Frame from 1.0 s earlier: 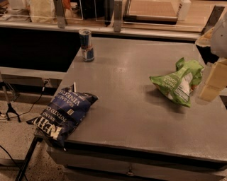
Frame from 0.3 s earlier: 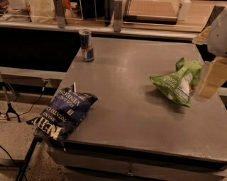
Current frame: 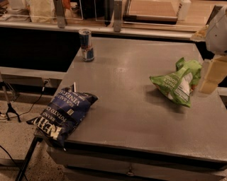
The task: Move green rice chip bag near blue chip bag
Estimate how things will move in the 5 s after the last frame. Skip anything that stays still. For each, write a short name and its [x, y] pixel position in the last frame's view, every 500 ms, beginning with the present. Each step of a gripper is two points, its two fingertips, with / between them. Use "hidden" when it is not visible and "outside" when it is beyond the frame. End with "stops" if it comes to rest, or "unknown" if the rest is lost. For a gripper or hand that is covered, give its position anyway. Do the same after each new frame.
green rice chip bag: [181, 82] [181, 82] [181, 82] [181, 82] [181, 82] [181, 82] [181, 82] [178, 81] [177, 83] [179, 78] [182, 72]
robot gripper: [191, 39]/[202, 95] [190, 36]/[208, 92] [190, 36]/[212, 91] [185, 41]/[209, 91] [179, 45]/[205, 92] [177, 48]/[201, 94] [176, 54]/[195, 94] [175, 65]/[185, 90] [175, 71]/[181, 86] [178, 67]/[182, 81] [181, 63]/[183, 76]

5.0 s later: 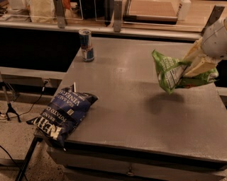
green rice chip bag: [182, 72] [176, 68] [159, 68] [141, 71] [134, 73] [130, 76] [129, 80] [129, 83] [131, 86] stops
robot gripper: [181, 63]/[183, 76] [175, 57]/[177, 71] [159, 55]/[162, 70] [140, 59]/[143, 72] [133, 60]/[137, 73] [130, 63]/[133, 76] [128, 66]/[132, 80] [127, 64]/[135, 85] [124, 52]/[144, 95] [128, 43]/[153, 94] [141, 35]/[168, 89]

